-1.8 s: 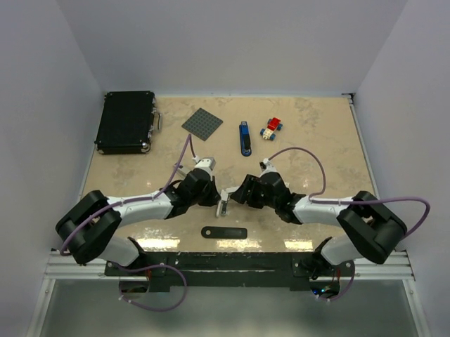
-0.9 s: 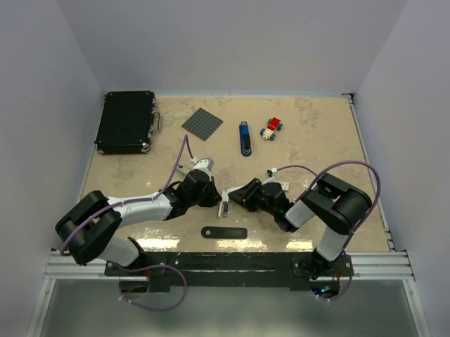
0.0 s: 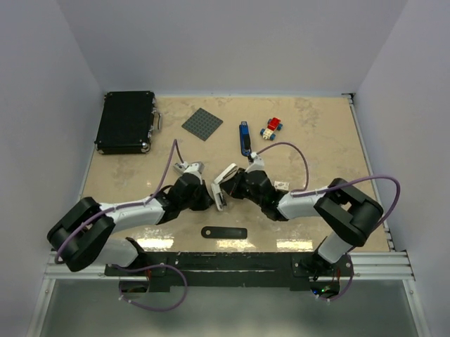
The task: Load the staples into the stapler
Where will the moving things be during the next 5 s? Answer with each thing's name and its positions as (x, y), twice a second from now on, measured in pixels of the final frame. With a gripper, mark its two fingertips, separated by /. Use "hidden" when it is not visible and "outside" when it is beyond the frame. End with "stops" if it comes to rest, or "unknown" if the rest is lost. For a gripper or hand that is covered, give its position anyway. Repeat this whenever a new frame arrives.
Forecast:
robot's left gripper: (213, 201)/(213, 201) (169, 169)/(177, 168) (133, 162)/(147, 160) (131, 161)/(145, 159) (131, 161)/(145, 158) (132, 159)/(146, 157) stops
robot's right gripper: (222, 185)/(222, 185) (222, 184)/(222, 183) (218, 187)/(220, 187) (217, 194)/(226, 190) (215, 196)/(231, 189) (264, 174)/(276, 173) (263, 184)/(267, 182) (257, 190)/(259, 189) (249, 185)/(252, 184) (258, 182)/(264, 181) (256, 190)/(263, 187)

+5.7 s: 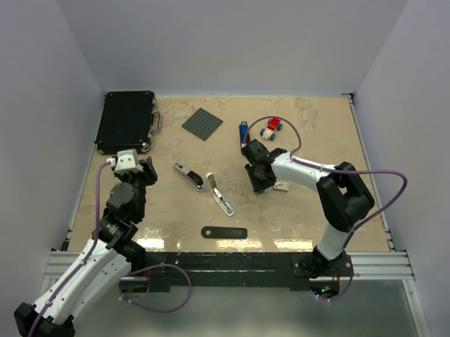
small grey tray of staples: (260, 190) (255, 194) (252, 197) stops
robot's right gripper: (258, 190)/(263, 188) (255, 191)/(257, 190) (252, 195)/(254, 194) (252, 192)/(256, 189) (251, 192)/(256, 190) (251, 193)/(257, 191) (252, 194)/(256, 191) (253, 192)/(254, 192) (252, 190)/(253, 190) (248, 194)/(251, 193) (249, 196)/(252, 194)

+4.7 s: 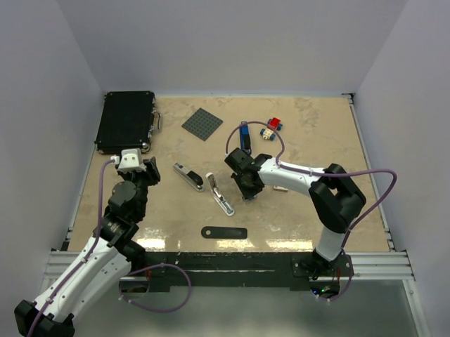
robot's right gripper: (248, 196)/(252, 194) (248, 195)/(252, 193) (248, 196)/(252, 193) (249, 195)/(251, 194) (248, 190)/(250, 189) (230, 194)/(232, 192) (222, 200)/(224, 198) stops

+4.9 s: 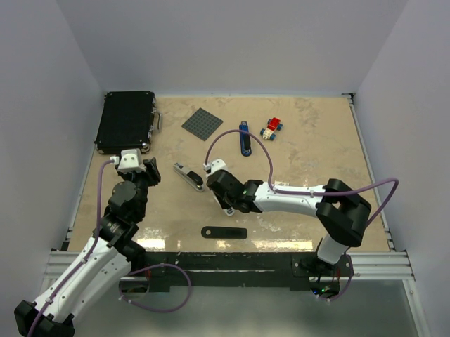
robot's left gripper: (139, 159)/(154, 157) (139, 159)/(154, 157) (139, 159)/(154, 157) (139, 159)/(154, 157) (139, 159)/(153, 157) (139, 159)/(154, 157) (139, 159)/(154, 157) (139, 159)/(154, 157) (140, 159)/(154, 157) (140, 159)/(155, 158) (157, 160)/(172, 162)

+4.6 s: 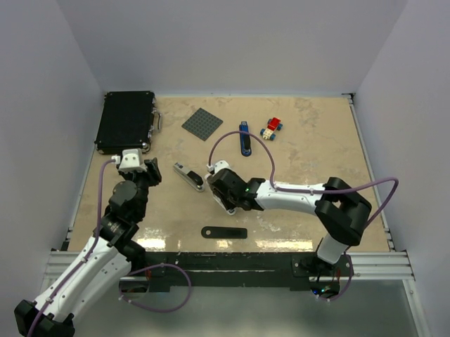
white stapler: (220, 194) (220, 194) (220, 194) (220, 197) (221, 200) (222, 203) (226, 202) (225, 201) stops
robot's left gripper: (141, 159)/(155, 158) (166, 162)/(184, 166) (199, 164)/(214, 175) (207, 173)/(216, 182) (216, 177)/(220, 182) (218, 188)/(223, 193) (226, 196)/(231, 202) (216, 193)/(226, 200) (176, 171)/(194, 174) (148, 165)/(169, 166) (149, 164)/(170, 165)
robot's right gripper: (226, 201)/(231, 197) (226, 207)/(234, 201) (227, 211)/(234, 205) (226, 210)/(230, 207) (228, 210)/(230, 208) (228, 212)/(230, 210) (227, 212)/(230, 210) (227, 208)/(230, 205) (221, 206)/(235, 196) (224, 205)/(234, 197) (228, 206)/(232, 202)

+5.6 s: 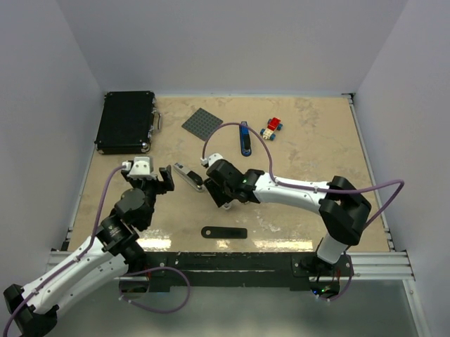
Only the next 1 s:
robot's left gripper: (147, 165)/(169, 165) (132, 160)/(157, 153) (68, 143)/(97, 127)
robot's right gripper: (217, 198)/(229, 190) (240, 150)/(263, 145) (327, 114)/(356, 124)

